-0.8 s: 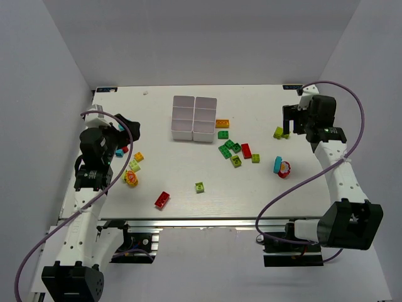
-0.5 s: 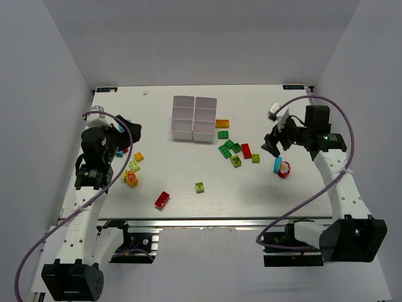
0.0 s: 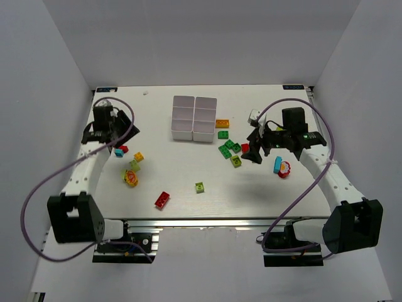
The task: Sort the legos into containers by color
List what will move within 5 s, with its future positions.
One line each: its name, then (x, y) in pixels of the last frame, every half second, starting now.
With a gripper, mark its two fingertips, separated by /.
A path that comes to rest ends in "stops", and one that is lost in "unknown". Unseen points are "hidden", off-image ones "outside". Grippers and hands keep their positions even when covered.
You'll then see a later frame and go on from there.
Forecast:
teal lego block: hidden hidden (125, 127) (125, 127) (128, 129) (135, 131) (146, 131) (168, 111) (185, 93) hidden hidden
robot's left gripper: (127, 139)/(138, 131) (118, 123)/(136, 120) (119, 117)/(136, 120) (119, 122)/(133, 125) (122, 123)/(133, 124) (132, 127)/(141, 127) (143, 131)/(151, 129) (175, 105)/(182, 105) (176, 83)/(184, 86) (183, 85)/(191, 91) (187, 86)/(194, 92)
robot's right gripper: (241, 155)/(247, 139) (238, 157)/(241, 143) (238, 158)/(240, 144) (238, 157)/(240, 143) (238, 157)/(240, 143) (238, 159)/(240, 144) (238, 159)/(240, 144) (238, 159)/(241, 144) (239, 163)/(242, 148) stops

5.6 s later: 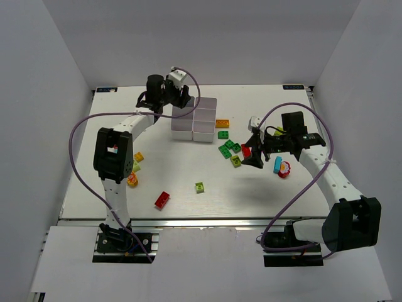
long teal lego brick: (278, 165) (278, 165) (278, 165) hidden hidden (271, 165) (252, 158) (230, 151) (226, 148) (225, 147) (211, 138)
red flower lego piece: (284, 169) (284, 169) (284, 169) (284, 169) (284, 169) (279, 170) (258, 164) (235, 158) (231, 155) stops
robot's left gripper: (181, 90)/(191, 97) (175, 87)/(188, 94) (131, 106)/(148, 101) (134, 129)/(150, 121) (140, 135)/(154, 127) (162, 137)/(172, 129) (196, 144)/(206, 137) (219, 144)/(228, 139) (223, 147)/(231, 142) (228, 144)/(232, 142) (204, 131)/(209, 129)
robot's right gripper: (241, 162)/(244, 146) (241, 161)/(245, 145) (265, 155)/(278, 142) (277, 177)/(285, 161) (279, 176)/(286, 161) (279, 179)/(283, 167) (256, 168)/(258, 152) (231, 166)/(233, 149) (228, 161)/(230, 145) stops

